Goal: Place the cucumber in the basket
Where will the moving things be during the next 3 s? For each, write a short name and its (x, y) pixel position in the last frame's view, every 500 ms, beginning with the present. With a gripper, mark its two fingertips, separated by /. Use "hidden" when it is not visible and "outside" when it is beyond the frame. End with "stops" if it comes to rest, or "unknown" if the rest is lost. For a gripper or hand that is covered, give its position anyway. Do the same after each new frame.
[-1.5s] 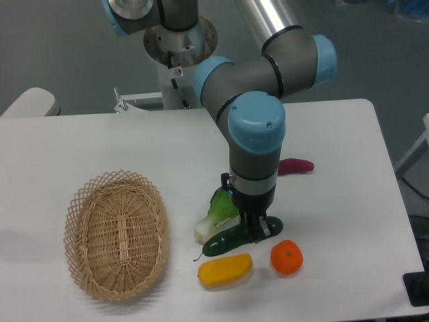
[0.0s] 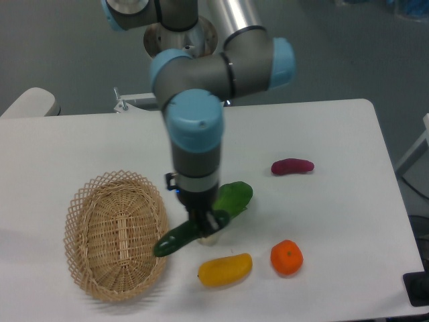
dark green cucumber: (191, 233) (133, 219) (108, 221) (105, 223) (107, 235) stops
gripper: (200, 232)/(195, 224) (145, 214)/(138, 208) (116, 216)/(108, 213) (115, 218)/(106, 214) (129, 227)/(96, 212) (146, 249)/(110, 232) (233, 240)/(201, 214)

